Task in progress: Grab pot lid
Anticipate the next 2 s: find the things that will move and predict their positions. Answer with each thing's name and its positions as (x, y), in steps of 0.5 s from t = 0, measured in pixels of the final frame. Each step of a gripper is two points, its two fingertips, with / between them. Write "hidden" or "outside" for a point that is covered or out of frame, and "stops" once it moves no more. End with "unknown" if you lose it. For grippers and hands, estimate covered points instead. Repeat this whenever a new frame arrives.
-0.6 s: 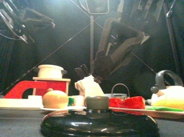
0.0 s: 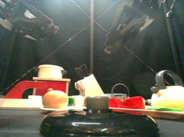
left gripper: (52, 22)/(57, 29) (73, 24)/(86, 44) (95, 57)/(101, 74) (100, 85)/(105, 93) (100, 92)/(102, 99)
right gripper: (106, 51)/(109, 52) (116, 51)/(118, 53) (125, 54)/(128, 55) (125, 54)/(128, 56) (126, 55)/(128, 57)

